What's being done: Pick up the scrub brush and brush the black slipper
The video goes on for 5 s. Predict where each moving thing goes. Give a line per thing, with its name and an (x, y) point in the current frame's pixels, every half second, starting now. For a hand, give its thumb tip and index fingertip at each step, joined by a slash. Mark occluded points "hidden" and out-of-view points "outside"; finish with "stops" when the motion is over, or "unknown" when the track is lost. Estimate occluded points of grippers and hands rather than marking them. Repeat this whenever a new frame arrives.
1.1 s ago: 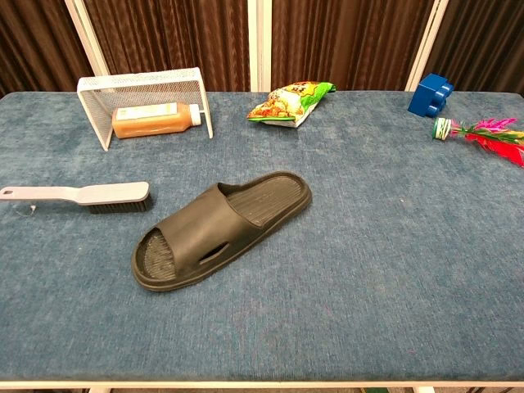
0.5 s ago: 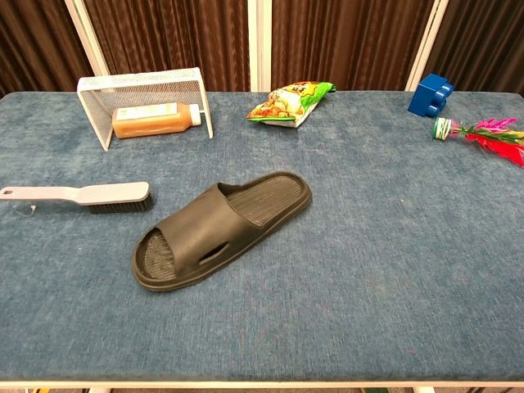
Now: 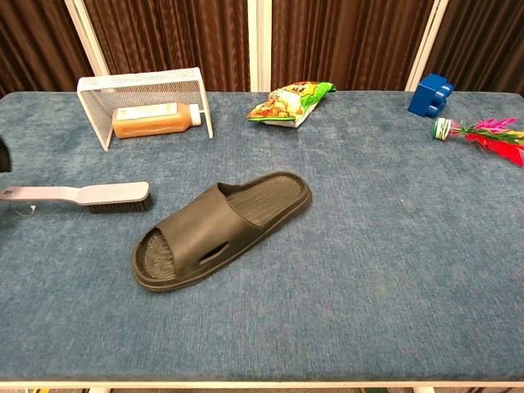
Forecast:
lavender scrub brush: (87, 196) (87, 196) (88, 196) (97, 197) (100, 197) (101, 185) (97, 150) (89, 109) (106, 200) (135, 216) (151, 216)
left robot hand: (0, 205)/(8, 170) (18, 217)/(39, 187) (33, 226)/(50, 195) (47, 235)/(65, 207) (54, 241)/(59, 219) (71, 223)/(51, 205) (68, 189)/(48, 177) (37, 154)/(33, 152) (38, 222)/(39, 220) (72, 234)/(74, 231) (91, 231)/(92, 229)
right robot hand: outside outside outside outside outside outside outside outside (366, 200)/(296, 137) (298, 216)/(232, 173) (296, 222)/(239, 178)

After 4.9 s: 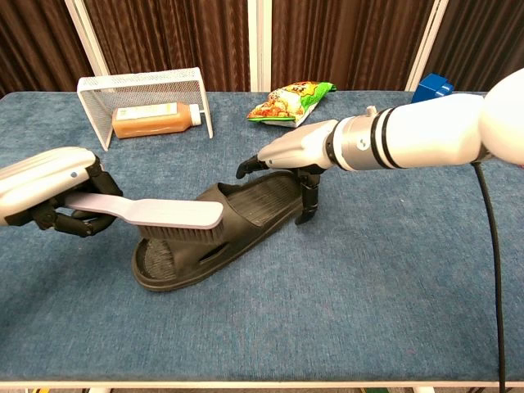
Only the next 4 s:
lavender scrub brush: (151, 215) (153, 218) (158, 208) (155, 226) (159, 226) (160, 200) (134, 215) (97, 183) (102, 197)
left robot hand: (88, 233)/(90, 231) (108, 221)/(102, 220) (116, 207)/(111, 204) (114, 225)/(109, 221) (115, 232)/(112, 228) (115, 211)/(111, 208) (89, 225)/(87, 222) (57, 199)/(56, 197) (78, 201)/(84, 162)
right robot hand: (296, 223)/(238, 177) (290, 217)/(241, 182) (291, 216)/(243, 185) (292, 217)/(243, 185) (292, 216)/(243, 185) (292, 216)/(242, 183) (292, 215)/(239, 180) (323, 190)/(260, 132) (434, 138)/(369, 57)

